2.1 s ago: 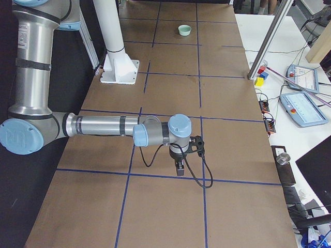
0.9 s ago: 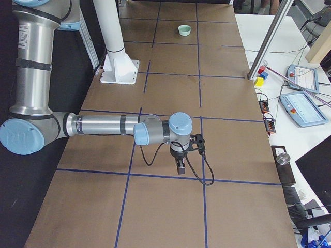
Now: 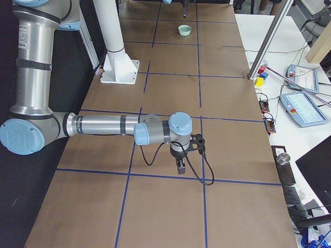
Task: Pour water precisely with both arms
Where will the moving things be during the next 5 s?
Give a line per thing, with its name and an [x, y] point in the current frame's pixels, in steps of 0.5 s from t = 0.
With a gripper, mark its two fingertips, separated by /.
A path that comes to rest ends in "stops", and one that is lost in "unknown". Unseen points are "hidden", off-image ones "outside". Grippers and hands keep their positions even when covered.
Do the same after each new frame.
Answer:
pale green bowl: [185, 30] [185, 30] [185, 30] [184, 32] [184, 34] [186, 44] [189, 54] [191, 64] [190, 67] [188, 71] [188, 72]
robot's left gripper: [185, 14]/[184, 18] [183, 22]/[184, 26] [182, 26]/[183, 30] [181, 29]/[181, 29] [183, 30]/[184, 30] [190, 35]/[190, 35] [190, 48]/[190, 48] [189, 60]/[189, 60] [188, 66]/[188, 66] [186, 67]/[186, 67] [185, 67]/[185, 68]

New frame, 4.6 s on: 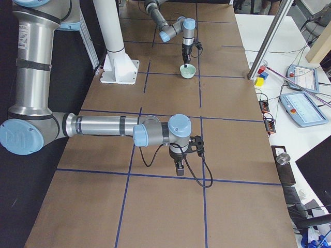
robot's left gripper: [186, 67]/[186, 67] [185, 67]/[185, 68] [185, 61]/[189, 66] [188, 44]/[189, 49] [188, 19]/[187, 25] outside/[186, 2] outside stops
robot's right gripper: [176, 156]/[179, 173] [176, 155]/[179, 172] [177, 154]/[181, 171] [180, 151]/[184, 167] [183, 145]/[188, 161] [188, 127]/[194, 143] [186, 106]/[189, 119] [180, 101]/[182, 114] [173, 109]/[174, 121] [172, 121]/[172, 133] [172, 126]/[171, 138]

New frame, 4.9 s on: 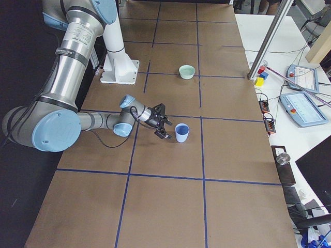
light blue cup: [182, 133] [182, 133] [182, 133] [182, 133] [182, 133] [182, 133] [183, 131] [184, 128] [186, 122] [189, 108] [190, 96]
robot's right gripper: [172, 126]/[171, 137] [175, 127]/[174, 138] [178, 129]/[177, 140] [180, 129]/[179, 141] [181, 130]/[180, 141] [184, 130]/[182, 141] [186, 129]/[184, 140] [187, 127]/[186, 136] [188, 121]/[187, 130] [190, 108]/[192, 114] [194, 90]/[196, 93]

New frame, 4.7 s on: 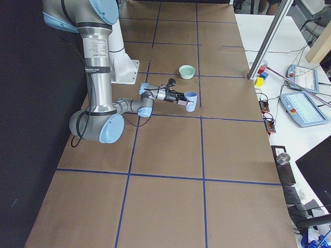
light blue cup: [190, 101] [190, 91] [190, 81] [190, 70] [189, 69] [189, 68] [189, 68] [188, 68] [188, 67] [188, 64] [189, 62]
robot's right gripper: [192, 99]/[194, 104] [194, 82]/[196, 83] [193, 71]/[195, 70] [191, 71]/[193, 68] [190, 73]/[193, 67] [189, 73]/[192, 65] [189, 73]/[192, 64] [189, 73]/[191, 64] [188, 72]/[191, 63] [189, 69]/[191, 60] [189, 65]/[191, 59]

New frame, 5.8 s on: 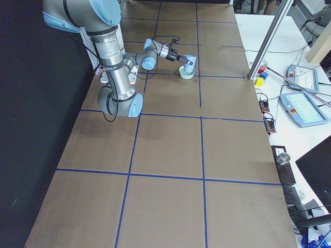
light blue cup: [189, 64] [188, 72] [186, 84] [182, 106] [179, 121] [179, 127] [181, 127] [182, 127] [182, 128] [183, 130] [184, 131]
robot's right gripper: [190, 63]/[193, 64] [190, 67]/[192, 71] [187, 82]/[188, 88] [183, 104]/[185, 113] [181, 118]/[182, 128] [180, 124]/[182, 133] [182, 123]/[183, 133] [184, 124]/[185, 134] [185, 124]/[186, 134] stops

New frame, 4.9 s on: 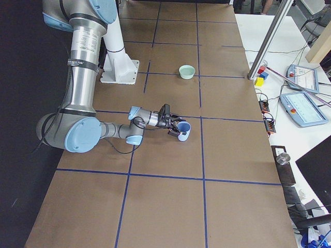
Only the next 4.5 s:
robot's left gripper: outside outside outside outside outside outside outside [190, 3]/[190, 7] [192, 26]/[192, 30] [188, 50]/[190, 55]
robot's right gripper: [186, 122]/[186, 134] [188, 122]/[188, 133] [193, 116]/[194, 128] [201, 117]/[203, 130] [205, 129]/[207, 143] [199, 145]/[202, 160] [189, 153]/[192, 170] [183, 153]/[184, 171] stops

